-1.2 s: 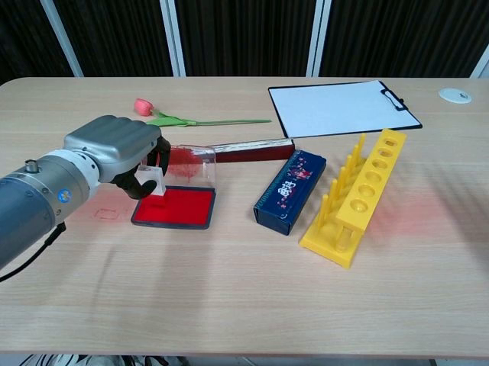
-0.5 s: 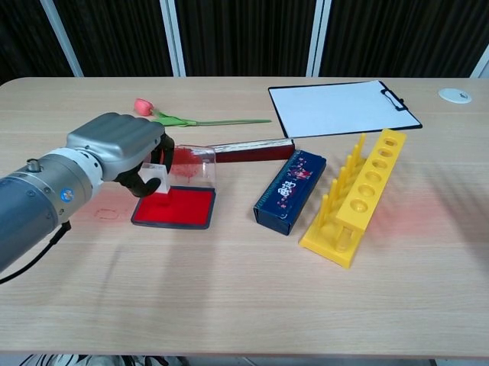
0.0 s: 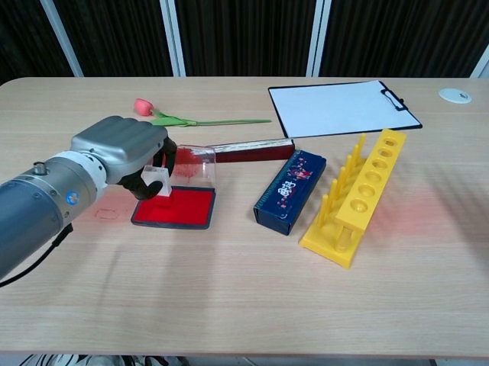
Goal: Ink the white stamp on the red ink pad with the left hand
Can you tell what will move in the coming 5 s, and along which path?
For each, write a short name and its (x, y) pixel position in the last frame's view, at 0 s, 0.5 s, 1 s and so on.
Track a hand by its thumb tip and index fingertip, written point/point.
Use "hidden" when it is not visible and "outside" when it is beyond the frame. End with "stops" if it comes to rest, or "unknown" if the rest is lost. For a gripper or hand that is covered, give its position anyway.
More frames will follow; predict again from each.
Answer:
white stamp with red base: (157, 186) (159, 192) (161, 192) (160, 191) (158, 194) (150, 189) (119, 173) (92, 183) (91, 192) stops
left robot hand: (159, 185)/(169, 174) (160, 191)/(170, 179) (162, 192)/(172, 180) (162, 191)/(172, 179) (160, 194)/(169, 182) (151, 188)/(160, 176) (118, 172)/(129, 160) (90, 182)/(100, 171) (89, 192)/(99, 180) stops

